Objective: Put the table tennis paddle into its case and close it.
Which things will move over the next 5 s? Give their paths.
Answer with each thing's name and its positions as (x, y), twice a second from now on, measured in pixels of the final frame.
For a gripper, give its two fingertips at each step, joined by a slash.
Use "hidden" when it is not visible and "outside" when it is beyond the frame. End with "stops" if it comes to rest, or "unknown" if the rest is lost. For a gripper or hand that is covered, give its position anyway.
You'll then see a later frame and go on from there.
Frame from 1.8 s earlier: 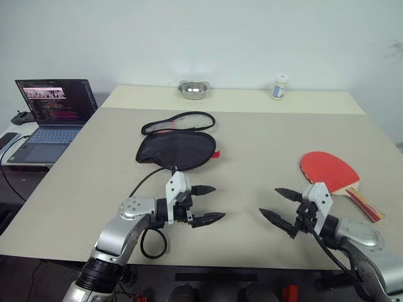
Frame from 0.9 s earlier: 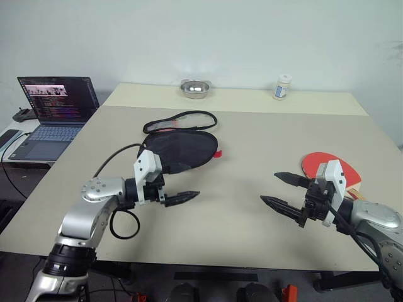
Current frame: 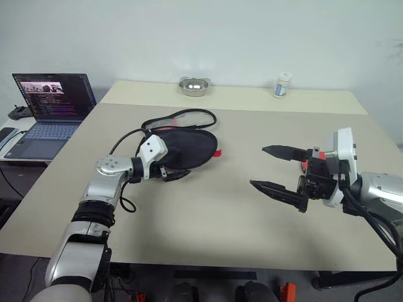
red table tennis paddle: (336, 178) (336, 178) (336, 178) (336, 178) (336, 178) (336, 178) (336, 178) (336, 178) (336, 178) (329, 175) (327, 174)
black and red paddle case: (179, 140) (183, 138) (206, 143) (223, 150) (220, 154) (218, 156) (216, 156) (213, 157) (220, 163) (239, 168) (241, 170)
blue plush zipper charm: hidden hidden hidden hidden hidden hidden hidden hidden (201, 154) (212, 157) (214, 158)
left gripper: (180, 152)/(191, 171) (196, 156)/(200, 161) (240, 158)/(243, 161) (269, 153)/(276, 161) (242, 143)/(252, 156) (210, 143)/(217, 161) (194, 154)/(196, 175) (196, 155)/(198, 176) (198, 157)/(201, 179) (204, 161)/(207, 184) (208, 162)/(211, 185)
right gripper: (262, 148)/(249, 181) (274, 143)/(258, 172) (287, 139)/(271, 166) (297, 135)/(279, 163) (287, 155)/(270, 178) (275, 174)/(257, 187) (262, 177)/(245, 181) (244, 171)/(230, 174) (254, 169)/(248, 171) (283, 156)/(281, 158) (295, 154)/(286, 159)

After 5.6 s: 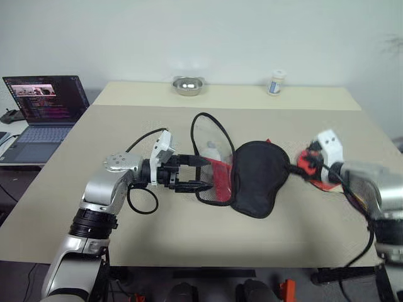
red table tennis paddle: (327, 174) (327, 174) (327, 174) (327, 174) (327, 174) (331, 176) (328, 174) (327, 173) (332, 146) (280, 146) (268, 155)
black and red paddle case: (239, 171) (237, 171) (237, 171) (240, 169) (245, 171) (248, 173) (244, 173) (243, 172) (243, 172) (246, 172) (247, 172)
left gripper: (211, 162)/(214, 186) (213, 155)/(215, 181) (212, 154)/(214, 180) (212, 157)/(214, 183) (214, 159)/(216, 185) (218, 160)/(220, 185) (229, 158)/(231, 184) (229, 157)/(231, 184) (214, 153)/(218, 178) (211, 151)/(215, 175) (213, 151)/(216, 175)
right gripper: (303, 157)/(285, 166) (292, 178)/(273, 182) (274, 182)/(263, 186) (278, 173)/(273, 178) (284, 169)/(279, 175) (327, 157)/(308, 163) (353, 178)/(331, 185) (346, 185)/(333, 189) (342, 166)/(336, 168) (284, 168)/(280, 170) (275, 176)/(270, 178)

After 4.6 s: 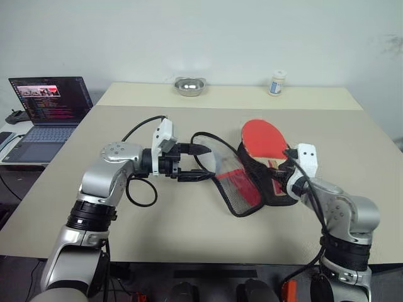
red table tennis paddle: (266, 147) (268, 157) (268, 158) (268, 160) (271, 161) stops
black and red paddle case: (247, 172) (247, 172) (247, 172) (247, 172) (259, 168) (273, 164) (274, 164) (274, 169) stops
blue plush zipper charm: (208, 159) (208, 159) (208, 159) (208, 159) (212, 159) (216, 160) hidden hidden (213, 160) stops
left gripper: (212, 150)/(215, 174) (213, 151)/(217, 175) (204, 158)/(209, 180) (193, 166)/(198, 186) (230, 166)/(233, 174) (281, 152)/(283, 154) (306, 147)/(307, 150) (284, 139)/(285, 141) (228, 149)/(229, 152) (219, 148)/(220, 150) (218, 148)/(219, 150)
right gripper: (269, 169)/(266, 172) (276, 177)/(271, 180) (281, 168)/(271, 179) (287, 157)/(269, 178) (295, 167)/(281, 194) (305, 170)/(293, 197) (315, 168)/(299, 192) (319, 163)/(301, 182) (314, 157)/(293, 165) (303, 165)/(285, 172) (303, 170)/(285, 175)

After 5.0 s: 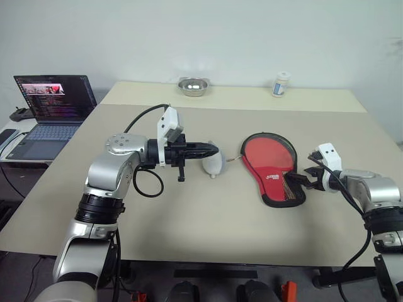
red table tennis paddle: (273, 160) (264, 162) (251, 173) (239, 185) (232, 194) (233, 196) stops
black and red paddle case: (273, 169) (266, 170) (253, 182) (241, 197) (234, 207) (235, 209) stops
blue plush zipper charm: (213, 160) (209, 162) (198, 164) (188, 168) (183, 170) (183, 170) (183, 171) (183, 172) (181, 173) (183, 174) (184, 174)
left gripper: (218, 148)/(219, 150) (207, 160)/(207, 162) (200, 174)/(201, 176) (199, 182)/(200, 185) (200, 188)/(201, 191) (201, 189)/(202, 191) (202, 189)/(203, 192) (201, 188)/(202, 191) (199, 171)/(200, 174) (174, 151)/(183, 174) (174, 156)/(186, 174)
right gripper: (303, 170)/(285, 175) (284, 174)/(279, 176) (269, 188)/(264, 190) (256, 203)/(252, 206) (250, 214)/(245, 216) (251, 217)/(247, 219) (253, 219)/(249, 222) (267, 214)/(250, 225) (237, 173)/(222, 192) (228, 181)/(215, 200) (226, 182)/(213, 203)

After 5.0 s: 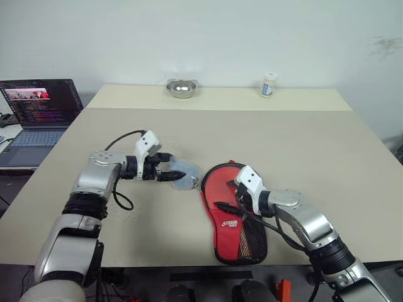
blue plush zipper charm: (184, 174) (183, 180) (186, 171) (201, 150) hidden hidden (284, 173) (285, 172) (288, 172) (287, 172) (288, 176)
left gripper: (174, 156)/(186, 174) (180, 171)/(193, 193) (187, 172)/(191, 177) (201, 150)/(205, 155) (242, 142)/(244, 147) (267, 152)/(269, 157) (276, 166)/(278, 172) (259, 167)/(263, 181) (239, 172)/(242, 195) (248, 177)/(253, 200) (248, 179)/(253, 201)
right gripper: (226, 182)/(213, 203) (228, 184)/(215, 204) (229, 182)/(216, 202) (230, 182)/(217, 202) (234, 187)/(220, 207) (233, 187)/(219, 208) (230, 186)/(216, 206) (260, 172)/(244, 193) (298, 155)/(278, 177) (292, 160)/(280, 166) (286, 172)/(280, 176)

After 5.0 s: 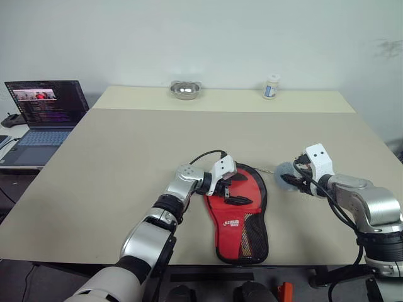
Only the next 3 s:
red table tennis paddle: (234, 198) (240, 200) (242, 202) (244, 204) (244, 204) (244, 202) (247, 200)
black and red paddle case: (237, 212) (242, 214) (244, 215) (247, 218) (247, 218) (247, 216) (251, 215)
blue plush zipper charm: (288, 176) (307, 180) (293, 236) (305, 288) (302, 288) (309, 223) (323, 241)
left gripper: (248, 179)/(253, 201) (253, 181)/(258, 203) (256, 182)/(261, 205) (259, 186)/(264, 209) (260, 187)/(266, 210) (251, 181)/(258, 203) (241, 173)/(249, 196)
right gripper: (286, 172)/(280, 176) (307, 176)/(303, 179) (296, 232)/(291, 237) (312, 288)/(307, 295) (308, 284)/(302, 294) (307, 205)/(300, 220) (304, 196)/(298, 224)

